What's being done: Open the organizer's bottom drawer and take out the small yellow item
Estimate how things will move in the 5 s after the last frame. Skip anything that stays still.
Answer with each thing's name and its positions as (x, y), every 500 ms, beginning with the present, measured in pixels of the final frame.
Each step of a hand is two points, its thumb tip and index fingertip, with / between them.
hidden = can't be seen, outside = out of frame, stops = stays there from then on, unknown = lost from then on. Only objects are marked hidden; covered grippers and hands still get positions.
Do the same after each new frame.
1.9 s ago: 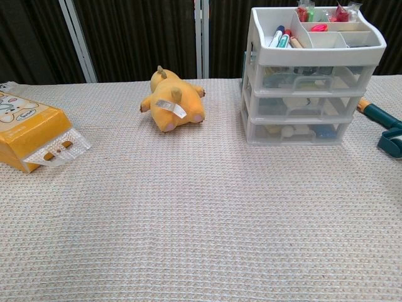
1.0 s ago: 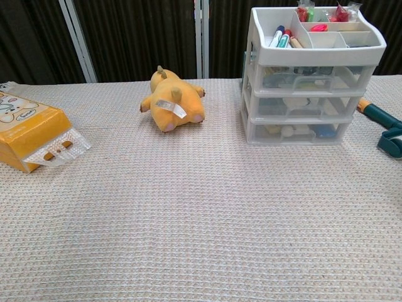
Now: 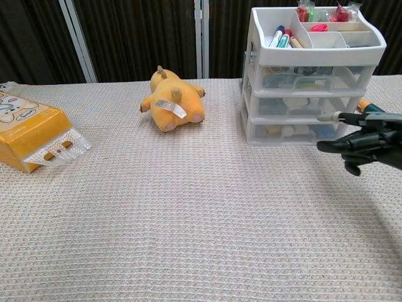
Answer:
five-fingered robot hand: (318, 118)/(318, 146) (285, 134)/(286, 148) (288, 134)/(282, 143) (289, 135)/(280, 139) (288, 136)/(281, 135) (288, 136)/(287, 132) (288, 135)/(291, 128) (283, 135)/(286, 126) (279, 139)/(283, 132) (280, 140)/(285, 132) (281, 137)/(287, 127)

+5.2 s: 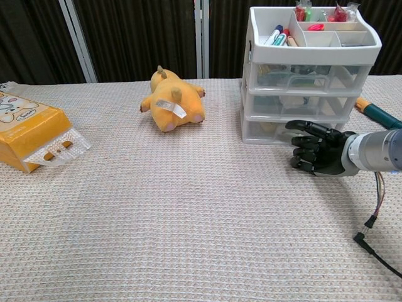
five-fingered robot hand: (281, 136)/(286, 126) (277, 138)/(283, 130) (277, 139)/(283, 132) (278, 136)/(284, 128) (278, 136)/(284, 127) (280, 140)/(286, 131) (282, 147)/(287, 139) (290, 147)/(294, 144) (309, 131)/(316, 143) (322, 120)/(326, 145) (318, 134)/(320, 152)

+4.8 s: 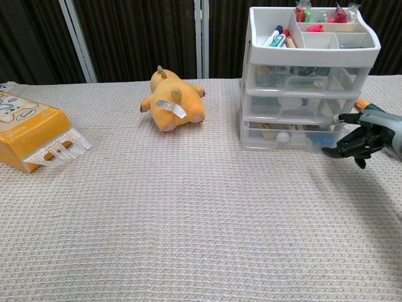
clear plastic drawer: (293, 128) (292, 133) (296, 144) (300, 155) stops
small yellow eraser: (268, 131) (267, 133) (269, 143) (272, 157) stops
five-fingered robot hand: (320, 127)/(322, 150) (315, 143)/(318, 156) (319, 155)/(325, 167) (328, 167)/(335, 181) (330, 157)/(337, 188) (333, 141)/(342, 182) (310, 112)/(321, 151) (295, 111)/(304, 141) (277, 136)/(286, 160) (271, 142)/(280, 159) (269, 141)/(283, 163)

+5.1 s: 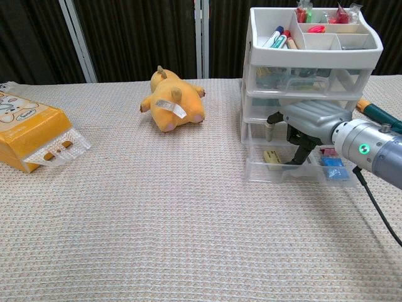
five-fingered robot hand: (269, 140)/(283, 164) (270, 145)/(282, 164) (270, 145)/(285, 160) (263, 139)/(284, 157) (258, 129)/(283, 163) (254, 127)/(284, 158) (255, 134)/(286, 162) (256, 142)/(287, 164) (258, 147)/(286, 165) (262, 151)/(287, 167) (264, 153)/(287, 168)

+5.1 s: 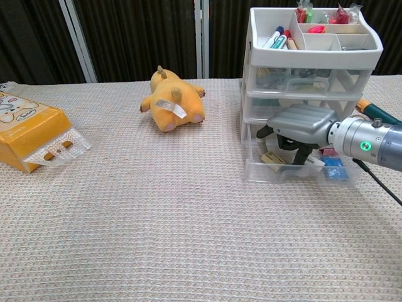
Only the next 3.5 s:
small yellow eraser: (274, 161) (277, 157) (288, 143) (319, 118) (384, 110) hidden hidden hidden
five-fingered robot hand: (264, 153)/(287, 168) (269, 148)/(289, 165) (280, 133)/(296, 155) (312, 107)/(327, 132) (376, 97)/(391, 124) outside outside outside

